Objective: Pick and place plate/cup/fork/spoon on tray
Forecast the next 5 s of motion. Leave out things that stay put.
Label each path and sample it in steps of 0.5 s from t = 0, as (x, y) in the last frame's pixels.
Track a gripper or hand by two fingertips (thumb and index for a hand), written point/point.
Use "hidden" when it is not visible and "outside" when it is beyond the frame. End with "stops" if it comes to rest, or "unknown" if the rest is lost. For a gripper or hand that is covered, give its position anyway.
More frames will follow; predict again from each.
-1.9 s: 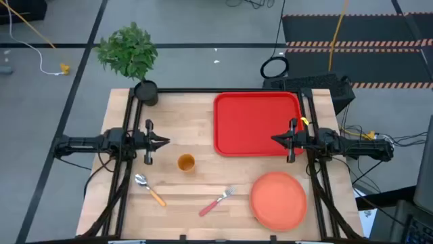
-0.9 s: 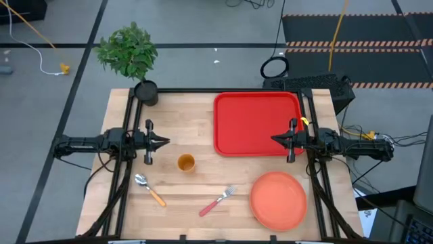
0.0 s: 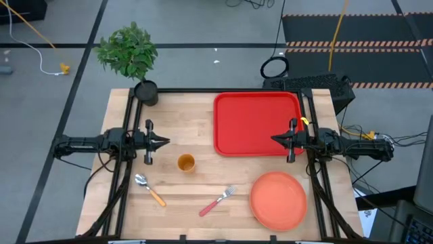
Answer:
orange cup: (186, 163) (186, 163) (186, 163) (186, 163) (186, 163) (186, 163) (186, 163) (187, 162) (189, 157) (212, 125) (227, 96)
robot's left gripper: (170, 140)/(170, 142) (169, 140)/(169, 141) (166, 135)/(166, 137) (166, 135)/(166, 137) (182, 161)/(181, 163) (188, 169)/(186, 176) (186, 168)/(184, 177) (185, 170)/(183, 177) (188, 163)/(188, 164) (205, 132)/(205, 132) (220, 104)/(220, 104)
robot's right gripper: (271, 139)/(271, 139) (271, 139)/(271, 139) (271, 139)/(271, 139) (271, 138)/(271, 138) (271, 138)/(271, 138) (271, 138)/(271, 138) (271, 138)/(271, 138) (271, 138)/(271, 138) (272, 145)/(272, 145) (270, 150)/(270, 150) (267, 148)/(267, 148)

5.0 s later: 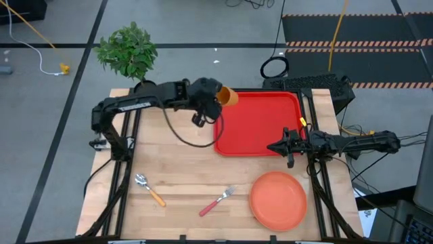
human hand: outside (201, 243)/(194, 237) (203, 242)/(200, 234) (206, 241)/(207, 230) (207, 240)/(210, 228) outside outside outside outside outside outside
robot's left gripper: (220, 104)/(220, 104) (225, 99)/(225, 99) (221, 101)/(221, 101) (219, 98)/(218, 100) (221, 97)/(220, 100) (213, 126)/(213, 129) (215, 178)/(214, 182) (219, 197)/(219, 201) (216, 197)/(216, 201) (218, 203)/(217, 207) (219, 205)/(218, 209)
robot's right gripper: (267, 148)/(267, 148) (267, 148)/(267, 148) (267, 148)/(267, 148) (267, 149)/(267, 149) (268, 159)/(267, 158) (268, 179)/(267, 176) (280, 222)/(278, 217) (285, 242)/(282, 232) (279, 237)/(278, 230) (274, 230)/(274, 228) (274, 231)/(274, 231)

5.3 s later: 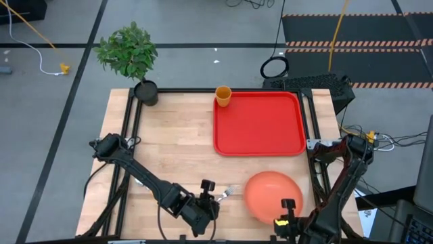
salmon round plate: (273, 199) (271, 190) (265, 168) (259, 147) (254, 128) (253, 122) (249, 121) stops
robot's left gripper: (219, 204)/(218, 208) (218, 203)/(217, 207) (218, 203)/(217, 207) (219, 201)/(218, 205) (221, 202)/(220, 206) (221, 202)/(220, 206) (221, 202)/(220, 207) (221, 202)/(221, 207) (224, 207)/(223, 212) (232, 186)/(231, 195) (233, 182)/(230, 190)
robot's right gripper: (277, 223)/(277, 223) (275, 214)/(275, 214) (273, 197)/(273, 197) (259, 168)/(259, 168) (251, 150)/(251, 150) (249, 143)/(249, 143) (245, 142)/(246, 141) (246, 144)/(246, 139) (255, 157)/(257, 150) (262, 187)/(261, 179) (263, 192)/(262, 185)

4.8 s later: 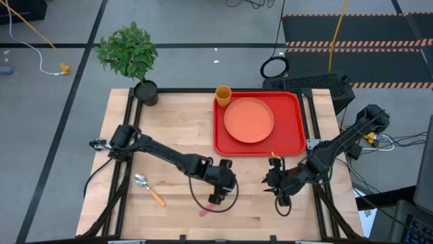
pink-handled fork: (217, 201) (217, 201) (215, 203) (213, 204) hidden hidden hidden (248, 143) (247, 146) (248, 151) (251, 157)
robot's left gripper: (233, 184)/(230, 192) (234, 182)/(231, 189) (233, 189)/(229, 196) (231, 192)/(230, 193) (241, 159)/(241, 159) (250, 145)/(250, 146) (251, 135)/(251, 135) (255, 138)/(255, 138) (255, 141)/(255, 141) (247, 139)/(248, 145) (246, 154)/(246, 162)
robot's right gripper: (264, 190)/(263, 183) (262, 193)/(261, 186) (258, 195)/(257, 190) (255, 193)/(254, 190) (249, 178)/(249, 176) (245, 158)/(246, 156) (240, 153)/(244, 146) (240, 153)/(243, 146) (241, 149)/(242, 148) (246, 152)/(246, 151) (254, 156)/(254, 155)

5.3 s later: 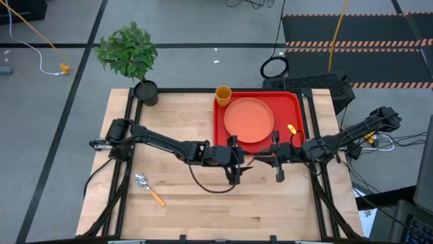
pink-handled fork: (252, 161) (252, 152) (251, 138) (252, 133) (252, 132) (252, 131) (253, 130) (254, 129) (261, 126) (263, 123) (275, 120)
robot's left gripper: (251, 155)/(252, 167) (253, 154)/(253, 156) (247, 133)/(248, 135) (244, 131)/(244, 132) (242, 127)/(243, 128) (245, 128)/(246, 129) (247, 129)/(248, 131) (248, 131)/(250, 133) (238, 127)/(245, 139) (225, 126)/(229, 137) (226, 124)/(231, 134)
robot's right gripper: (255, 155)/(255, 154) (255, 150)/(255, 149) (250, 141)/(253, 135) (249, 136)/(253, 131) (249, 136)/(254, 131) (251, 133)/(256, 128) (250, 129)/(255, 124) (250, 127)/(251, 126) (259, 123)/(260, 122) (263, 119)/(264, 118) (271, 114)/(272, 114)

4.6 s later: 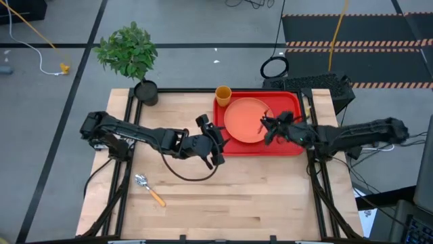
pink-handled fork: (263, 122) (277, 119) stops
robot's right gripper: (262, 118)/(263, 117) (273, 115)/(274, 114) (276, 119)/(278, 118) stops

